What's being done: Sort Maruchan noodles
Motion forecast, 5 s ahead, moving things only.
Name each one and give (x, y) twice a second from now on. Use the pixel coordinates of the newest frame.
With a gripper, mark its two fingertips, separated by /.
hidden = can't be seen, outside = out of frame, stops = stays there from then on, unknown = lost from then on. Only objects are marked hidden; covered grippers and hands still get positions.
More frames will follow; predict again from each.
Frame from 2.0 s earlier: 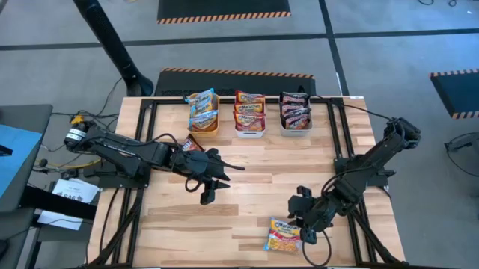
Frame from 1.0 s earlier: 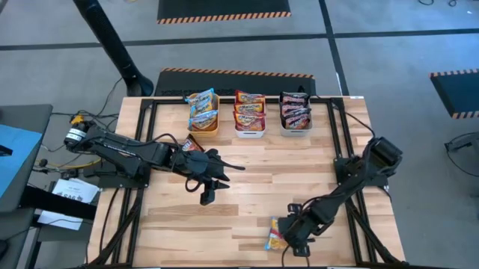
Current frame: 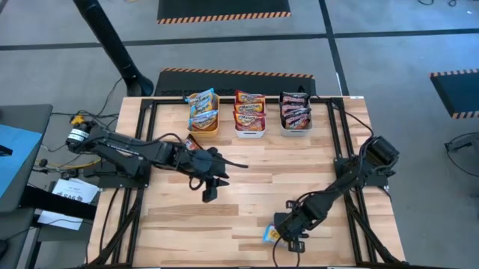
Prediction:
yellow and blue noodle packet: (281, 234) (276, 205) (269, 181) (257, 164) (251, 158) (248, 156) (248, 156) (248, 157) (246, 156) (237, 152) (210, 125)
robot's left gripper: (230, 178)/(230, 184) (236, 164)/(238, 172) (237, 156)/(241, 160) (237, 155)/(241, 159) (237, 155)/(241, 159) (240, 155)/(244, 159) (240, 155)/(243, 159) (242, 157)/(243, 158) (242, 158)/(242, 158) (230, 152)/(230, 152) (203, 129)/(203, 129)
robot's right gripper: (288, 228)/(288, 228) (287, 209)/(287, 208) (275, 181)/(275, 181) (260, 165)/(260, 165) (255, 161)/(255, 161) (252, 158)/(252, 158) (251, 159)/(251, 158) (252, 159)/(252, 158) (253, 161)/(254, 156) (256, 163)/(257, 153) (265, 169)/(265, 158)

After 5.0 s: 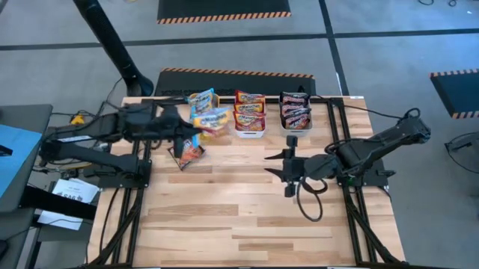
yellow and blue noodle packet: (210, 125) (202, 123) (199, 121) (197, 120) (201, 120) (203, 120) stops
robot's left gripper: (203, 129)/(203, 129) (196, 125)/(196, 125) (195, 127)/(195, 127) (191, 122)/(191, 122) (195, 123)/(195, 123) (195, 122)/(196, 122) (192, 117)/(196, 121) (188, 111)/(192, 115) (200, 112)/(202, 116) (211, 120)/(213, 124) (206, 125)/(208, 128)

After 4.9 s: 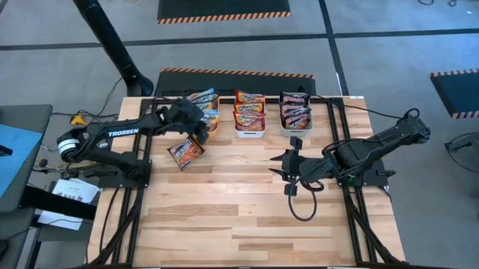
robot's left gripper: (207, 124)/(210, 127) (203, 122)/(206, 125) (205, 124)/(207, 127) (191, 127)/(193, 131) (192, 127)/(195, 130) (195, 129)/(198, 132) (191, 126)/(194, 130) (204, 110)/(207, 114) (201, 110)/(204, 114) (195, 118)/(199, 121) (195, 117)/(198, 121)

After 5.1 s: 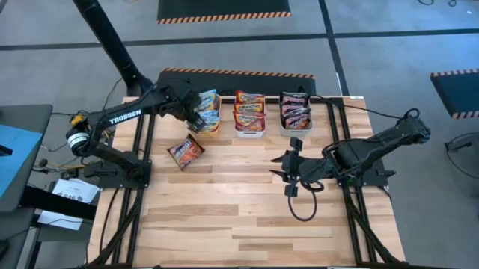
black and orange noodle packet: (186, 152) (186, 152) (186, 152) (186, 152) (186, 152) (186, 152) (186, 152) (189, 152) (192, 154) (196, 163) (200, 173)
robot's left gripper: (195, 115)/(198, 119) (188, 125)/(191, 129) (179, 146)/(182, 150) (172, 152)/(175, 157) (178, 148)/(181, 152) (186, 143)/(190, 150) (184, 147)/(189, 153) (182, 152)/(187, 158) (184, 157)/(188, 161) (190, 167)/(191, 169) (196, 175)/(197, 175)

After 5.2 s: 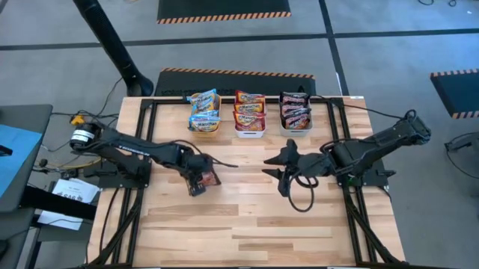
black and orange noodle packet: (202, 177) (212, 180) (222, 176) (229, 171) (233, 168) (234, 166) (235, 164) (236, 166) (246, 168) (265, 162) (287, 145)
robot's left gripper: (200, 178)/(200, 178) (209, 184)/(209, 184) (218, 182)/(218, 182) (223, 173)/(223, 173) (227, 171)/(227, 171) (232, 168)/(232, 168) (233, 160)/(233, 160) (233, 159)/(234, 162) (232, 159)/(234, 166) (232, 163)/(234, 170) (232, 163)/(233, 170)
robot's right gripper: (262, 172)/(264, 163) (256, 165)/(257, 157) (253, 149)/(255, 143) (247, 156)/(250, 153) (239, 164)/(241, 161) (238, 163)/(241, 160) (239, 162)/(241, 161) (241, 162)/(241, 162) (247, 166)/(247, 166) (265, 160)/(265, 160) (289, 146)/(289, 146)

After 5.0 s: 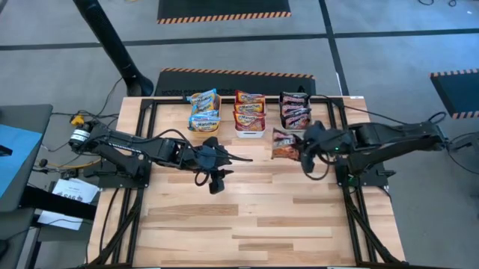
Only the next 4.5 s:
black and orange noodle packet: (287, 145) (294, 134) (297, 122) (296, 119) stops
robot's right gripper: (289, 146)/(289, 146) (299, 134)/(299, 134) (302, 124)/(302, 123) (302, 120)/(303, 119) (300, 116)/(301, 115) (301, 117)/(304, 113) (305, 119)/(310, 113) (309, 118)/(314, 113) (304, 122)/(309, 119) (299, 126)/(305, 122)

